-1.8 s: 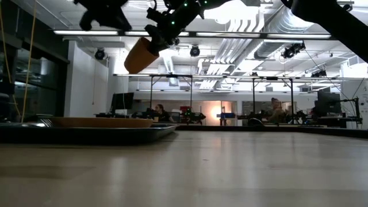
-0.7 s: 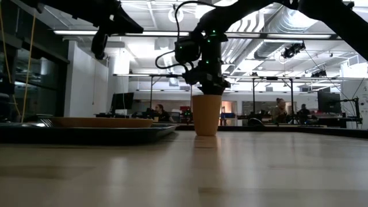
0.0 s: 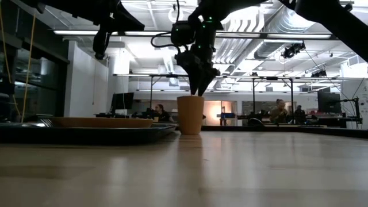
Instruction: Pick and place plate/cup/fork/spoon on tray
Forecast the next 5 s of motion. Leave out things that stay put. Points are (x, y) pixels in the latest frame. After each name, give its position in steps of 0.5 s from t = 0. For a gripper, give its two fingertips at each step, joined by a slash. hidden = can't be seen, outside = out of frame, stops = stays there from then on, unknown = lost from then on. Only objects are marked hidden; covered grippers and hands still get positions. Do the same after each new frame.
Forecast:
orange cup: (190, 115) (190, 115) (190, 115) (190, 115) (182, 111) (142, 91) (114, 89) (111, 105) (110, 110) (106, 112) (106, 113)
left gripper: (143, 30)/(145, 27) (147, 30)/(150, 27) (156, 49)/(161, 45) (168, 81)/(176, 75) (170, 102)/(179, 96) (131, 83)/(137, 80) (103, 80)/(106, 79) (100, 98)/(103, 96) (99, 104)/(102, 101) (93, 107)/(98, 104) (92, 107)/(101, 104)
right gripper: (193, 96)/(200, 97) (194, 74)/(202, 77) (198, 64)/(205, 67) (203, 62)/(210, 65) (206, 60)/(212, 63) (202, 58)/(208, 61) (198, 57)/(205, 60) (195, 56)/(203, 58) (192, 55)/(199, 56) stops

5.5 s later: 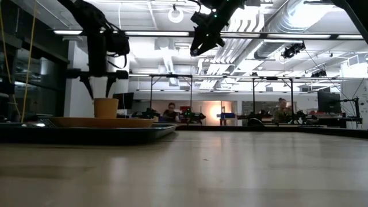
left gripper: (93, 99)/(106, 98) (111, 63)/(122, 57) (131, 24)/(139, 15) outside outside (93, 0)/(95, 0) (100, 19)/(100, 17) (103, 28)/(103, 25) (101, 34)/(101, 31) (98, 47)/(98, 44) (98, 54)/(98, 51)
right gripper: (191, 55)/(198, 56) (191, 55)/(198, 56) (191, 55)/(198, 56) outside outside outside outside outside (295, 14)/(295, 17) (289, 32)/(290, 35) (285, 47)/(286, 51)

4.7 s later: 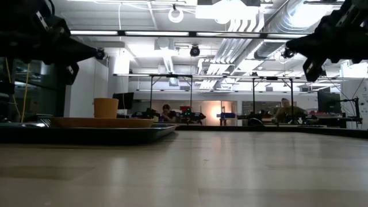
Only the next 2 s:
right gripper: (286, 43)/(286, 47) (284, 50)/(285, 54) stops

